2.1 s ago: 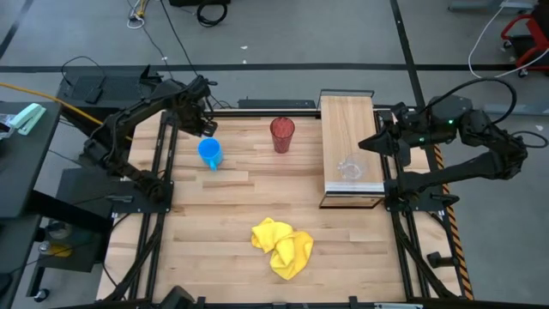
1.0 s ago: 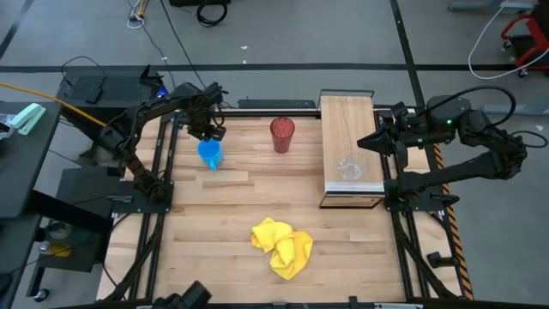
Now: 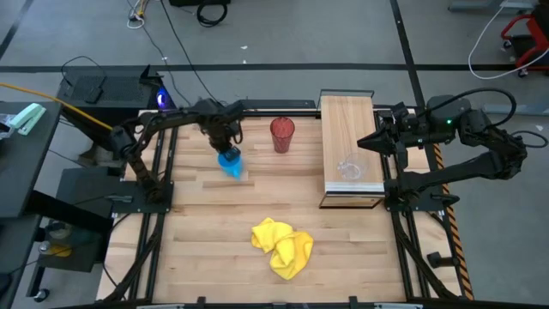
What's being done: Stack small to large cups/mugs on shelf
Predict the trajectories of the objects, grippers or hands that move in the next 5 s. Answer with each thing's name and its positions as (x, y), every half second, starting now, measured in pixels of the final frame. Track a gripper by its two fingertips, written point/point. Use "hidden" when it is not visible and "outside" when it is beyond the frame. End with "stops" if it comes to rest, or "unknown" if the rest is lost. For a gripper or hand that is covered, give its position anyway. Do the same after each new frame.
blue plastic mug: (230, 164) (233, 175) (235, 186) (240, 195) (246, 197) (248, 197) (249, 197) (249, 196) (249, 195) stops
robot's left gripper: (226, 155)/(226, 155) (250, 154)/(250, 154) (246, 167)/(246, 168) (248, 183)/(248, 183) (253, 185)/(253, 187) (254, 174)/(253, 180) (245, 159)/(249, 166) (214, 196)/(218, 201) (228, 228)/(233, 231) (237, 220)/(241, 220) (240, 204)/(243, 204)
robot's right gripper: (358, 145)/(358, 143) (354, 159)/(353, 157) (351, 181)/(350, 179) (344, 196)/(343, 194) (344, 195)/(344, 193) (344, 195)/(343, 193) (345, 195)/(344, 193) (344, 195)/(343, 192) (319, 188)/(318, 185) (298, 188)/(298, 186) (294, 184)/(294, 182)

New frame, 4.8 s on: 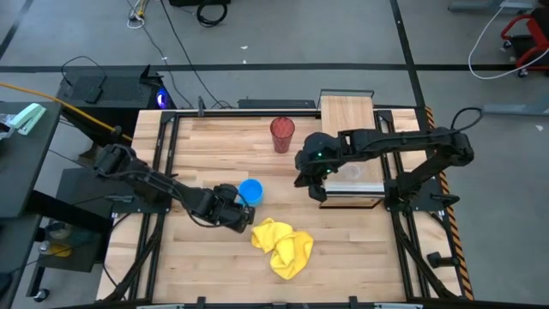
blue plastic mug: (250, 193) (252, 189) (255, 185) (257, 182) (257, 182) (257, 182) (257, 182) (258, 182) (264, 185) stops
robot's left gripper: (239, 210)/(242, 211) (243, 194)/(246, 195) (252, 194)/(254, 194) (249, 186)/(251, 187) (225, 192)/(225, 192) (231, 188)/(232, 188) (241, 181)/(242, 181) (249, 175)/(250, 175) (254, 178)/(255, 179) (256, 177)/(257, 178) (258, 176)/(259, 177)
robot's right gripper: (295, 186)/(295, 184) (293, 180)/(294, 178) (293, 175)/(293, 172) (280, 168)/(280, 165) (280, 163)/(281, 161) (277, 168)/(279, 165) (272, 169)/(275, 165) (272, 173)/(276, 169) stops

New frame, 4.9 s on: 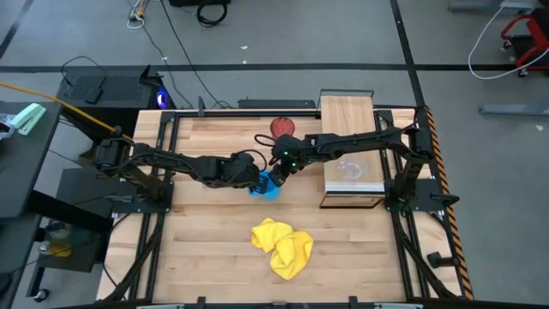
robot's left gripper: (257, 177)/(258, 177) (258, 176)/(259, 176) (257, 176)/(259, 176) (257, 176)/(259, 177) (256, 174)/(258, 175) (236, 159)/(238, 160) (213, 162)/(215, 163) (214, 167)/(217, 168) (218, 172)/(220, 173) (221, 178)/(223, 179) (237, 194)/(239, 195)
robot's right gripper: (271, 174)/(275, 170) (273, 174)/(277, 170) (273, 175)/(277, 171) (273, 176)/(277, 172) (271, 176)/(275, 171) (275, 175)/(279, 171) (273, 173)/(277, 168) (278, 175)/(283, 171) stops

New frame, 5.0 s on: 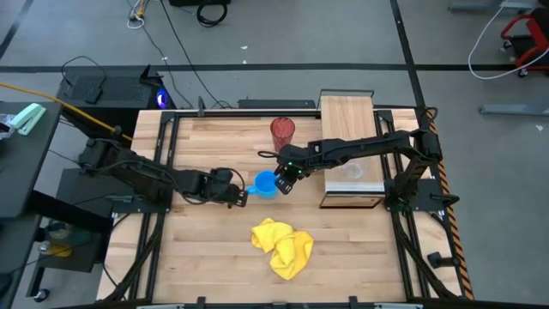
blue plastic mug: (264, 185) (267, 184) (271, 182) (273, 181) (279, 182) (283, 182) stops
robot's left gripper: (237, 194)/(239, 195) (248, 187)/(249, 188) (254, 180)/(255, 181) (254, 180)/(255, 180) (258, 182)/(259, 182) (264, 184)/(265, 184) stops
robot's right gripper: (280, 178)/(284, 173) (280, 177)/(284, 172) (285, 172)/(289, 167) (286, 170)/(290, 165) (285, 172)/(290, 167) (292, 174)/(297, 169) stops

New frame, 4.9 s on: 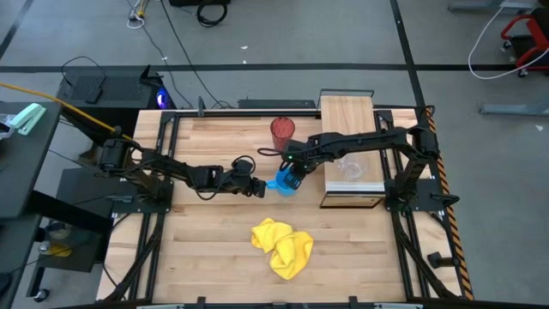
blue plastic mug: (285, 182) (285, 182) (286, 182) (286, 182) (286, 183) (289, 178) (294, 165) (299, 153) (318, 122) (344, 123) (355, 133)
robot's left gripper: (266, 184)/(267, 184) (266, 184)/(267, 184) (267, 183)/(268, 184) (267, 183)/(268, 183) (268, 183)/(268, 183) (269, 182)/(269, 183) (260, 171)/(261, 171) (258, 169)/(258, 169) stops
robot's right gripper: (292, 173)/(296, 169) (292, 173)/(295, 169) (292, 175)/(295, 171) (290, 172)/(293, 168) (292, 172)/(295, 168) (293, 171)/(293, 170) (291, 162)/(291, 162) (308, 140)/(308, 140) (328, 103)/(328, 103) (365, 118)/(365, 118) (369, 126)/(369, 126)

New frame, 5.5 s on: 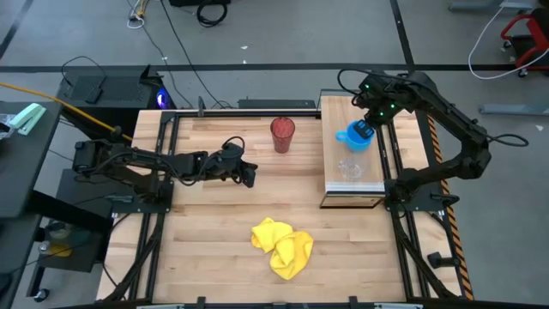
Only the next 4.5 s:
robot's left gripper: (257, 166)/(258, 166) (258, 166)/(258, 166) (258, 166)/(258, 166) (258, 166)/(258, 166) (258, 165)/(258, 166) (263, 136)/(263, 137) (256, 108)/(257, 108) (270, 112)/(272, 112) (273, 119)/(274, 120) (271, 121)/(274, 123)
robot's right gripper: (368, 124)/(368, 124) (363, 126)/(364, 126) (361, 126)/(363, 124) (362, 125)/(365, 122) (365, 116)/(369, 114) (387, 100)/(391, 98) (409, 105)/(412, 103) (415, 110)/(418, 108) (431, 115)/(434, 113) (414, 122)/(418, 119)

